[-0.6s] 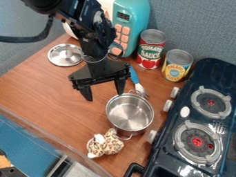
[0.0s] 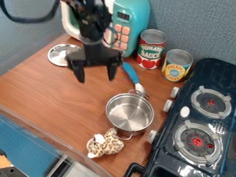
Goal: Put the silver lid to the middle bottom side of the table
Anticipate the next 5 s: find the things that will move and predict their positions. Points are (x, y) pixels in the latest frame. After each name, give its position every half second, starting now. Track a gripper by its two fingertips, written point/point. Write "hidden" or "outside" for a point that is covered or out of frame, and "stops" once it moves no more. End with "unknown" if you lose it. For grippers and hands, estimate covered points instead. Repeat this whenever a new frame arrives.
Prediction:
silver lid: (66, 55) (66, 55) (66, 55) (66, 55) (65, 55) (64, 56) (65, 58) (58, 60) (67, 92) (69, 107) (64, 112)
black robot gripper: (82, 83)/(111, 81) (68, 70)/(95, 68) (55, 57)/(79, 55) (54, 56)/(74, 53) (58, 58)/(68, 57) (62, 59)/(68, 58) (62, 60)/(68, 59) (57, 63)/(63, 62) (65, 95)/(72, 94) (66, 110)/(73, 109) (58, 109)/(73, 106)

